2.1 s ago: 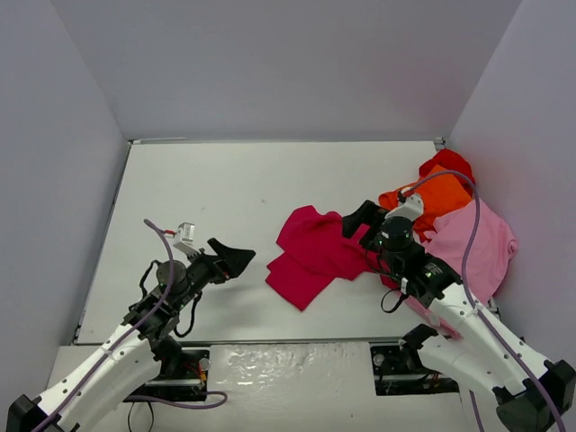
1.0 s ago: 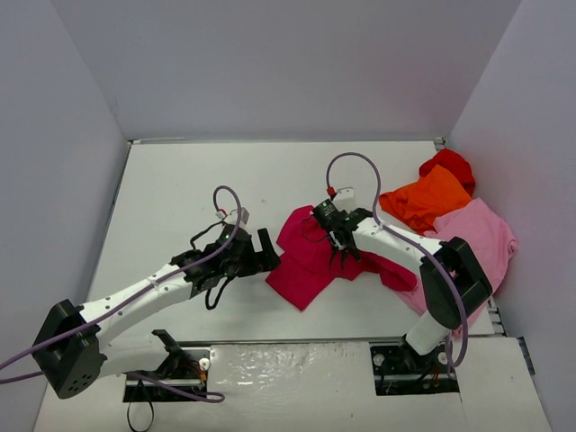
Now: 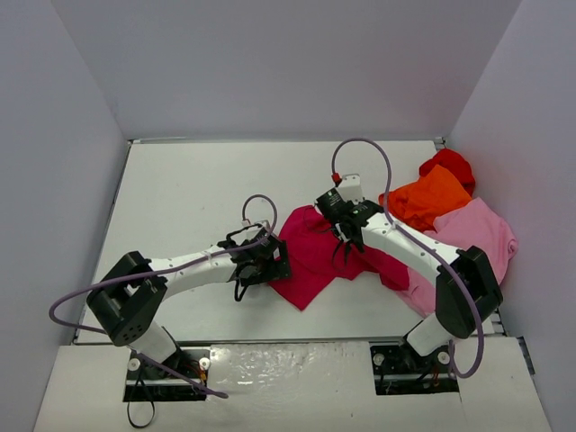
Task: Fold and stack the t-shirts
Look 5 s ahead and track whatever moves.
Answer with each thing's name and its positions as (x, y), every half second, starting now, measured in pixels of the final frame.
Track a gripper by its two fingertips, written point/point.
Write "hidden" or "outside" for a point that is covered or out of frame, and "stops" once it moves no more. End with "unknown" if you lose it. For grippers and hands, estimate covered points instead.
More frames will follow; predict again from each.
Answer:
crimson t-shirt: (329, 257) (329, 257) (329, 257) (330, 255) (331, 254) (329, 256) (329, 256) (329, 255) (327, 253) (326, 253) (313, 234)
left gripper: (283, 242)/(289, 274) (283, 242)/(289, 275) (284, 242)/(290, 275) (284, 242)/(290, 276) (284, 242)/(291, 276) (285, 242)/(292, 277) (286, 243)/(292, 278) (286, 243)/(293, 278) (285, 247)/(291, 277) (277, 258)/(280, 270) (231, 229)/(234, 237)
right gripper: (337, 229)/(342, 231) (335, 238)/(342, 240) (333, 245)/(341, 247) (337, 234)/(343, 236) (340, 225)/(344, 228) (332, 244)/(340, 246) (333, 242)/(339, 245) (335, 236)/(340, 239) (341, 218)/(346, 221) (343, 219)/(347, 222) (366, 196)/(371, 197)

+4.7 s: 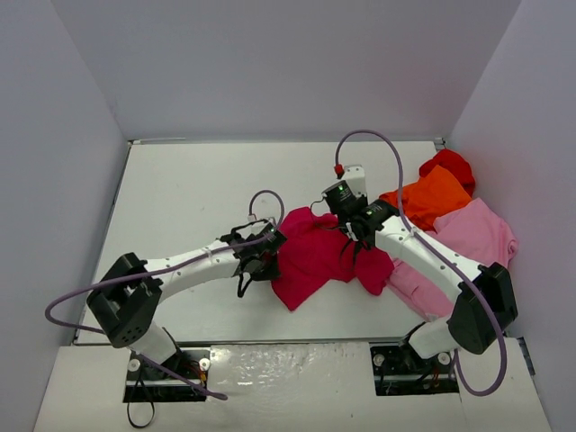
crimson t-shirt: (326, 253) (302, 218) (281, 189) (221, 221) (205, 290) (216, 307) (234, 304) (214, 299) (214, 301) stops
left gripper: (275, 262)/(276, 268) (193, 201)/(197, 209) (109, 148)/(117, 158) outside (164, 179)/(169, 182) (187, 180)/(192, 183) (204, 176)/(209, 182) (124, 191)/(128, 198) (121, 199)/(126, 206) (118, 207)/(123, 213) (116, 210)/(122, 216)
right gripper: (343, 220)/(347, 222) (386, 175)/(391, 175) (431, 136)/(435, 133) (484, 165)/(503, 131) (427, 147)/(436, 138) (333, 205)/(351, 203) (251, 272)/(279, 268) (246, 287)/(272, 279) (250, 274)/(267, 271) (254, 261)/(262, 262) (273, 252)/(278, 254)

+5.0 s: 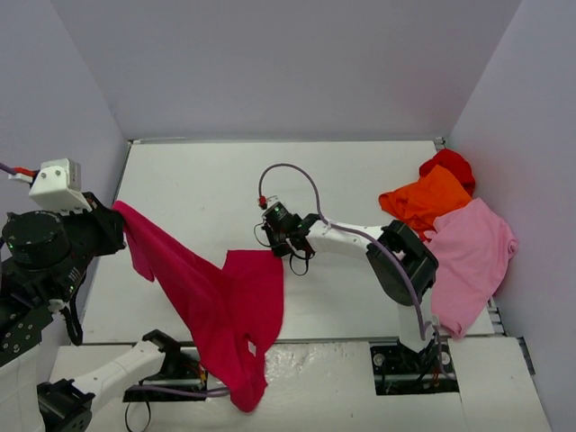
crimson t-shirt: (218, 302) (254, 212) (234, 190) (254, 203) (253, 240) (254, 261) (260, 238) (266, 215) (268, 205) stops
left gripper: (116, 210)/(121, 216) (108, 188)/(113, 194) (78, 191)/(85, 196) (95, 194)/(101, 200) outside outside outside (115, 159)/(167, 160) (116, 157)/(168, 158) (136, 171)/(182, 171) (145, 180)/(188, 179)
right gripper: (275, 251)/(280, 254) (355, 121)/(359, 118) (411, 95)/(416, 90) (430, 107)/(434, 103) (471, 120)/(476, 116) (486, 130)/(496, 127) (431, 132)/(455, 131) (376, 134)/(415, 135) (330, 169)/(371, 171) (304, 232)/(338, 232) (284, 271)/(313, 268)

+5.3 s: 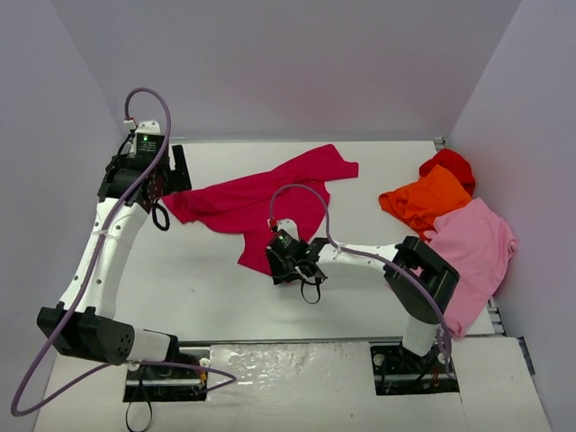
crimson t-shirt: (268, 204) (272, 204) (298, 232) (313, 242) (310, 204) (356, 225) (362, 235) (360, 234) (360, 234) (359, 234) (354, 233)
left gripper: (144, 181)/(186, 179) (147, 183)/(190, 181) (167, 196)/(206, 194) (176, 203)/(215, 201) (171, 199)/(214, 197) (220, 220)/(256, 221) (293, 261)/(323, 267) (343, 307)/(363, 320) (354, 310)/(360, 315) (353, 300)/(359, 304) (339, 283)/(345, 285)
right gripper: (275, 282)/(301, 278) (297, 253)/(302, 254) (324, 176)/(330, 175) (340, 148)/(345, 147) (337, 84)/(341, 82) (431, 110)/(436, 105) (397, 154)/(402, 153) (391, 171)/(396, 171) (392, 171)/(397, 171) (390, 176)/(396, 176) (389, 179)/(395, 179)

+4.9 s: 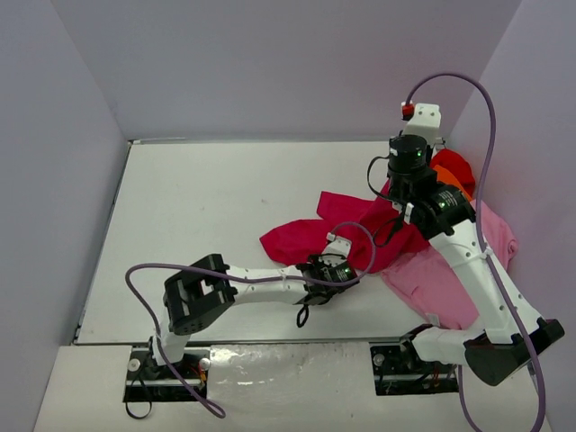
left gripper: (339, 283)/(345, 285) (339, 283)/(344, 286) (339, 284)/(344, 286) (338, 284)/(344, 286) (315, 247)/(320, 249) (290, 211)/(296, 214) (275, 227)/(303, 233) (293, 215)/(323, 223) (304, 227)/(329, 235) (314, 237)/(333, 245) (318, 238)/(329, 243)
right gripper: (390, 178)/(395, 178) (387, 180)/(392, 180) (384, 183)/(389, 183) (381, 185)/(386, 185) (380, 184)/(385, 184) (379, 183)/(384, 183) (378, 185)/(383, 185) stops

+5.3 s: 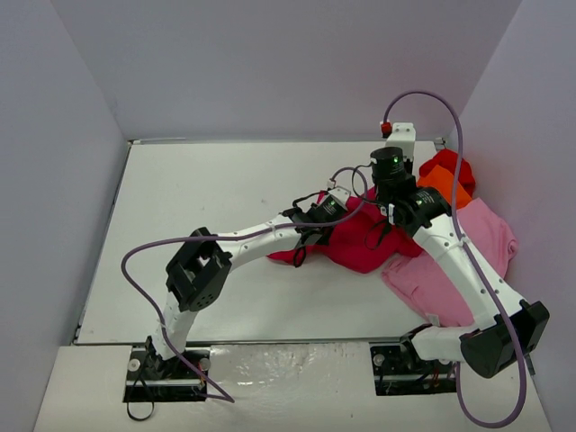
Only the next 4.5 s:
crimson t-shirt: (348, 232) (321, 204) (263, 190) (265, 231) (266, 256) (270, 242) (275, 227) (274, 220) (304, 246) (286, 212)
left gripper: (321, 239)/(327, 242) (203, 161)/(208, 166) (44, 174)/(50, 177) (35, 199)/(41, 202) (26, 226)/(32, 228) outside outside outside (107, 122)/(112, 127) (155, 130)/(161, 133)
right gripper: (374, 187)/(380, 187) (401, 162)/(406, 159) (491, 118)/(497, 113) (541, 143)/(547, 139) (539, 172)/(545, 169) outside outside outside (513, 79)/(519, 74) (422, 102)/(427, 98)

